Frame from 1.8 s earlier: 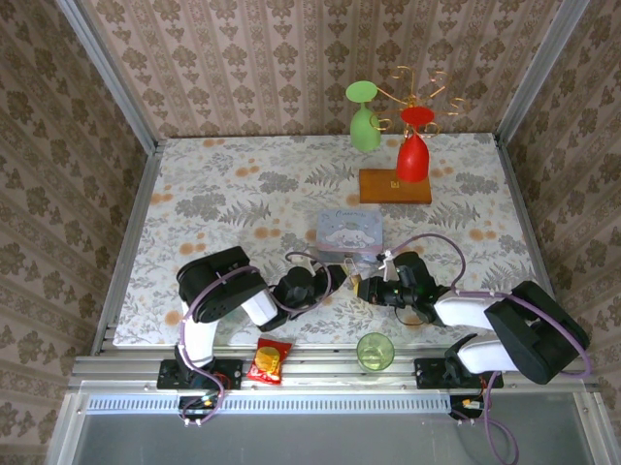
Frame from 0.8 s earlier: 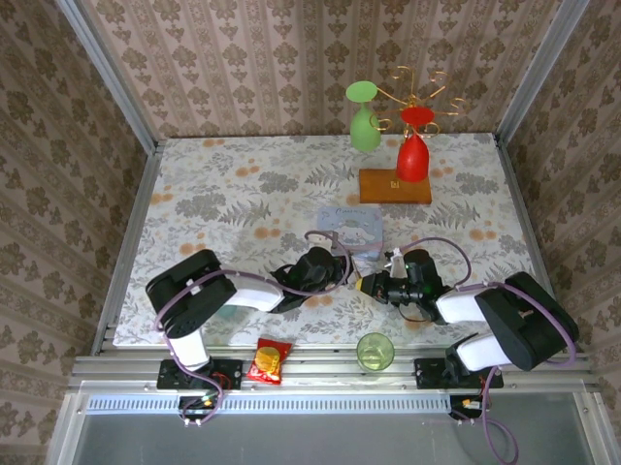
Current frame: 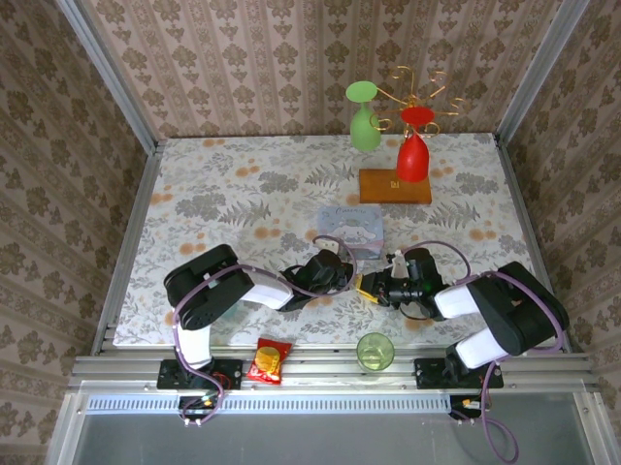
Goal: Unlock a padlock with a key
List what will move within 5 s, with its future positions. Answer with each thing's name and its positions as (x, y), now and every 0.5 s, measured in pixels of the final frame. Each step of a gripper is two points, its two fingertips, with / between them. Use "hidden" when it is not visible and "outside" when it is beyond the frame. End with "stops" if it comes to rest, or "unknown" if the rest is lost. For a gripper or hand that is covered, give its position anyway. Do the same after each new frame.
light blue cartoon tin box: (350, 232) (350, 232) (350, 232) (350, 232) (350, 232) (352, 231) (356, 230) (360, 229) (364, 229) stops
brass padlock: (356, 276) (356, 275) (356, 273) (356, 273) (356, 274) (356, 274) (357, 273) (358, 270) (362, 267) (367, 265) (369, 264)
robot's left gripper: (351, 268)/(355, 268) (350, 268)/(354, 268) (333, 255)/(341, 255) (324, 262)/(332, 262) (324, 262)/(332, 262) (341, 227)/(349, 229) (348, 230)/(353, 232) (350, 231)/(351, 232) (345, 231)/(347, 231) (344, 230)/(346, 230) (372, 220)/(373, 221)
robot's right gripper: (356, 285)/(360, 289) (368, 270)/(377, 274) (354, 259)/(366, 260) (349, 264)/(358, 264) (352, 266)/(354, 266) (349, 262)/(350, 262) (355, 261)/(356, 261) (357, 259)/(358, 260) (366, 255)/(366, 255) stops

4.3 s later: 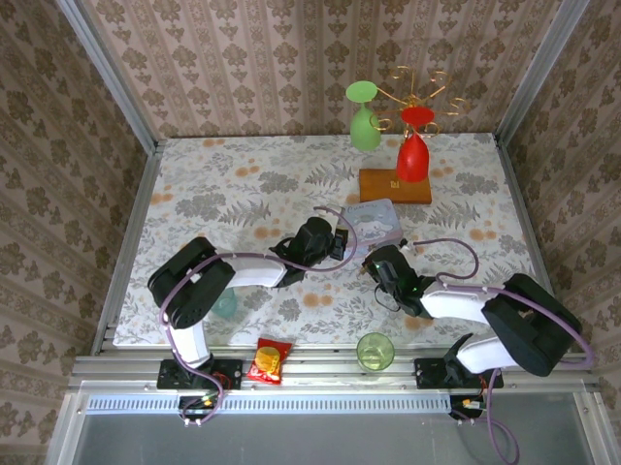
brass padlock: (367, 265) (368, 264) (369, 263) (373, 259) (378, 255) (379, 254) (379, 254) (379, 254) (379, 253) (382, 249) (391, 249)
robot's left gripper: (346, 230)/(347, 230) (357, 217)/(360, 218) (371, 222)/(372, 222) (369, 223)/(369, 223) (367, 226)/(368, 226) (363, 227)/(363, 227) (359, 228)/(359, 228) (357, 227)/(358, 228) (354, 227)/(354, 227) stops
robot's right gripper: (371, 255)/(371, 256) (371, 256)/(371, 256) (373, 253)/(374, 253) (379, 246)/(379, 247) (384, 244)/(384, 245) (385, 244)/(385, 244) (383, 244)/(384, 245) (385, 246)/(385, 246) (383, 245)/(383, 246) (386, 241)/(386, 241) (392, 243)/(392, 243)

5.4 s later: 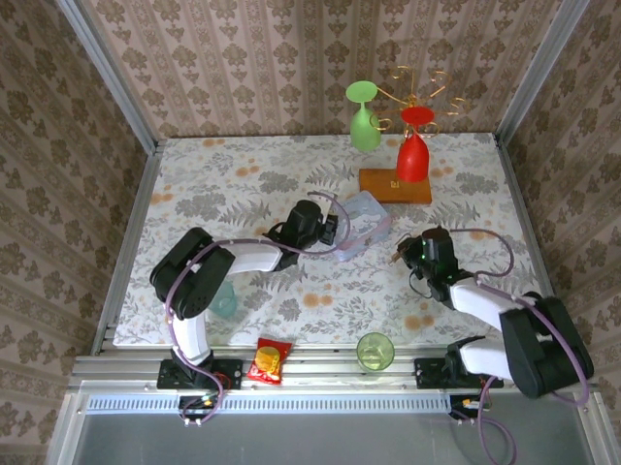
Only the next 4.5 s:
light blue cartoon tin box: (356, 226) (325, 220) (322, 221) (322, 221) (322, 221) (320, 219) (317, 215) stops
brass padlock: (401, 251) (416, 264) (420, 278) (409, 276) (402, 277) stops
robot's left gripper: (335, 216)/(335, 216) (305, 206)/(306, 206) (295, 222)/(296, 222) (289, 225)/(289, 225) (287, 232)/(292, 233) (290, 254)/(311, 261) (274, 239)/(296, 242) (192, 226)/(229, 225) (175, 230)/(209, 224) (185, 220)/(218, 217)
robot's right gripper: (403, 242)/(403, 243) (418, 252)/(418, 252) (419, 270)/(420, 270) (408, 269)/(408, 269) (397, 268)/(400, 268) (394, 254)/(406, 256) (422, 235)/(448, 243) (430, 238)/(461, 241) (428, 222)/(457, 226) (418, 211)/(451, 213)

